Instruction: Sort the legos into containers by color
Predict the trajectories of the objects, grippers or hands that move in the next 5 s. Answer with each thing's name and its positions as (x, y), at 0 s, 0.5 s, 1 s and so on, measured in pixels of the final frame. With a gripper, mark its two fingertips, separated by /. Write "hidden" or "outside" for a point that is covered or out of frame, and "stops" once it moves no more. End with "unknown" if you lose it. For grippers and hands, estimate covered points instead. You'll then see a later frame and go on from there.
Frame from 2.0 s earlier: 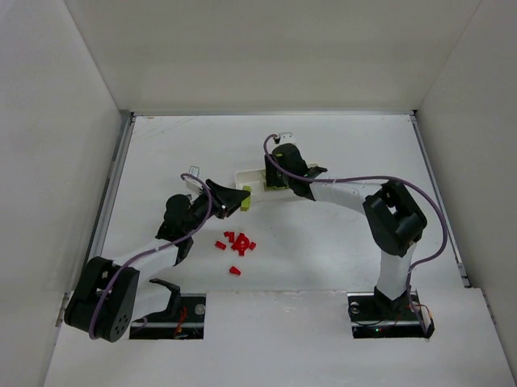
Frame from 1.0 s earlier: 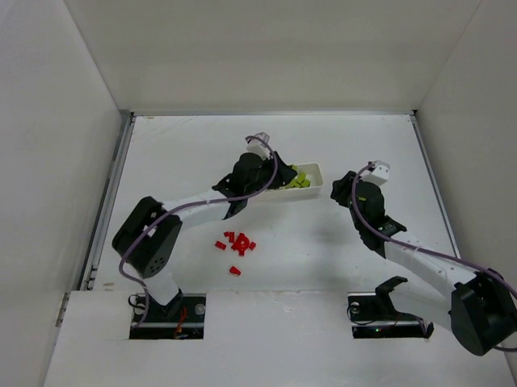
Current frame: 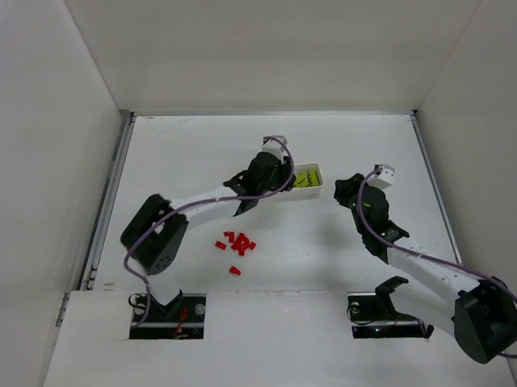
red rectangular brick: (221, 245) (221, 245) hidden hidden hidden hidden (223, 223) (246, 202) (250, 188) stops
red sloped brick: (235, 271) (235, 271) (235, 271) (235, 271) (235, 271) (238, 265) (241, 260) (270, 233) (284, 213) (267, 193) (253, 184)
robot's left gripper: (287, 177)/(295, 178) (219, 218)/(228, 216) (212, 240)/(222, 236) (213, 244)/(224, 240) (217, 240)/(223, 238) (211, 230)/(216, 227) (211, 223)/(216, 221) (245, 192)/(250, 190) (245, 181)/(250, 180) (231, 179)/(254, 169) (217, 172)/(239, 162)
robot's right gripper: (336, 181)/(342, 183) (274, 205)/(280, 203) (250, 257)/(259, 247) (241, 276)/(251, 262) (234, 280)/(244, 266) (234, 274)/(240, 266) (240, 266)/(241, 264) (278, 231)/(280, 230) (286, 215)/(287, 215) (267, 195)/(269, 194) (254, 182)/(256, 182)

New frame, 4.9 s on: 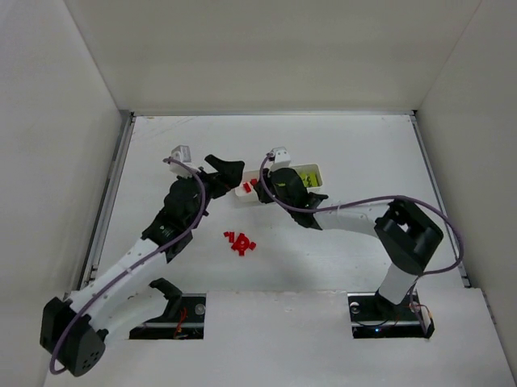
small red square brick: (252, 246) (252, 246) (252, 246) (252, 246) (252, 246) (252, 246) hidden (258, 244) (270, 235) (278, 233) (280, 228)
robot's left gripper: (220, 172)/(242, 162) (220, 176)/(241, 166) (220, 172)/(238, 163) (223, 174)/(240, 167) (207, 205)/(232, 195) (226, 228)/(230, 227) (225, 239)/(234, 238) (226, 242)/(237, 242) (233, 239)/(242, 240) stops
robot's right gripper: (256, 185)/(257, 185) (247, 180)/(256, 178) (245, 191)/(255, 188) (245, 203)/(254, 200) (259, 228)/(264, 225) (254, 253)/(265, 245) (249, 252)/(260, 244) (253, 244)/(257, 241) (268, 235)/(272, 233) (275, 233)/(280, 231) (278, 228)/(283, 227)

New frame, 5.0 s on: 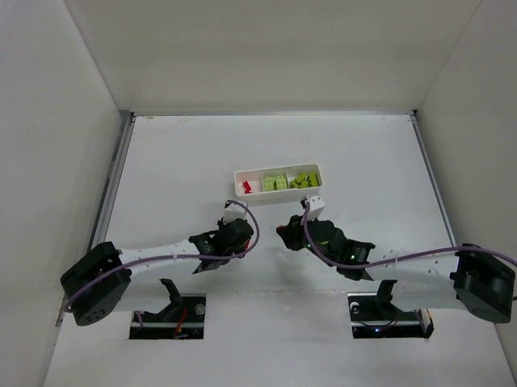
small red square brick: (280, 228) (280, 221) (269, 200) (251, 187) hidden hidden (250, 184) stops
red arch piece: (242, 240) (242, 240) (238, 219) (229, 221) (239, 207) (252, 190) (255, 186) stops
robot's left gripper: (237, 236)/(243, 237) (237, 237)/(242, 238) (232, 218)/(237, 218) (222, 220)/(227, 220) (230, 204)/(235, 203) (246, 180)/(250, 179) (239, 178)/(251, 177) (215, 213)/(222, 211) (216, 230)/(223, 229) (225, 240)/(233, 239) (228, 246)/(234, 246)
robot's right gripper: (278, 229)/(283, 227) (276, 221)/(281, 219) (267, 200)/(272, 198) (249, 178)/(255, 176) (258, 180)/(266, 178) (268, 230)/(277, 226) (257, 252)/(269, 245) (240, 258)/(251, 250) (237, 253)/(243, 249) (251, 247)/(255, 245) (266, 220)/(271, 218)

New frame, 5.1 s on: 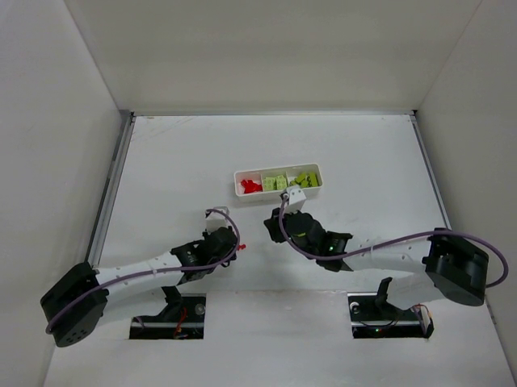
small red brick: hidden hidden hidden (233, 239) hidden hidden (242, 190) stops
narrow red brick: hidden hidden hidden hidden (232, 235) (232, 235) hidden hidden (246, 207) hidden hidden
robot's left gripper: (227, 246)/(234, 246) (231, 243)/(235, 243) (233, 238)/(236, 238) (234, 227)/(238, 227) (246, 185)/(250, 184) (239, 181)/(247, 179) (207, 215)/(215, 212) (208, 230)/(216, 227) (212, 234)/(220, 232) (217, 235)/(227, 233) (218, 235)/(227, 234)
robot's right gripper: (265, 220)/(270, 219) (258, 211)/(263, 209) (248, 181)/(259, 179) (269, 194)/(278, 193) (270, 234)/(279, 232) (251, 248)/(261, 244) (230, 243)/(242, 237) (229, 235)/(236, 232) (238, 229)/(242, 227) (254, 184)/(258, 183) (252, 190)/(263, 188)

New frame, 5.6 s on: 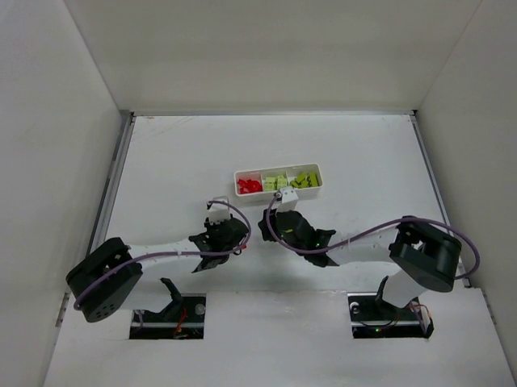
tiny red piece: (244, 246) (244, 246) (244, 246) (244, 246) hidden hidden hidden hidden hidden (250, 187) hidden
robot's left gripper: (223, 232)/(230, 231) (225, 232)/(229, 231) (235, 202)/(239, 201) (239, 184)/(249, 182) (218, 203)/(227, 200) (210, 223)/(218, 220) (217, 230)/(227, 228) (229, 242)/(239, 241) (231, 244)/(242, 243) (237, 243)/(244, 243) (239, 236)/(243, 236)
robot's right gripper: (259, 223)/(269, 220) (270, 224)/(280, 222) (269, 233)/(279, 230) (256, 250)/(265, 246) (243, 255)/(253, 250) (240, 247)/(248, 243) (248, 243)/(252, 241) (253, 193)/(257, 192) (248, 181)/(260, 179) (261, 204)/(272, 202) (283, 220)/(292, 220)

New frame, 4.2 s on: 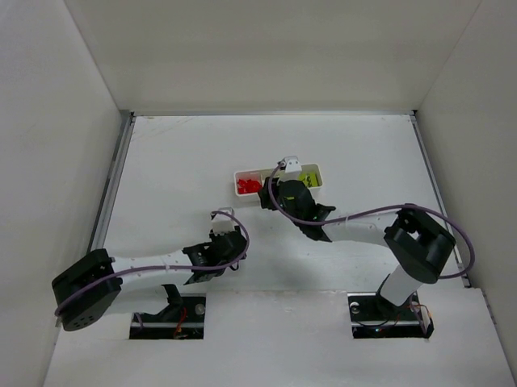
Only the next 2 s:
robot's left gripper: (234, 244)/(243, 244) (238, 243)/(242, 243) (245, 205)/(248, 205) (243, 182)/(256, 180) (212, 195)/(241, 188)
robot's right gripper: (259, 191)/(270, 189) (270, 212)/(280, 211) (287, 231)/(296, 231) (290, 235)/(299, 235) (292, 232)/(305, 232)

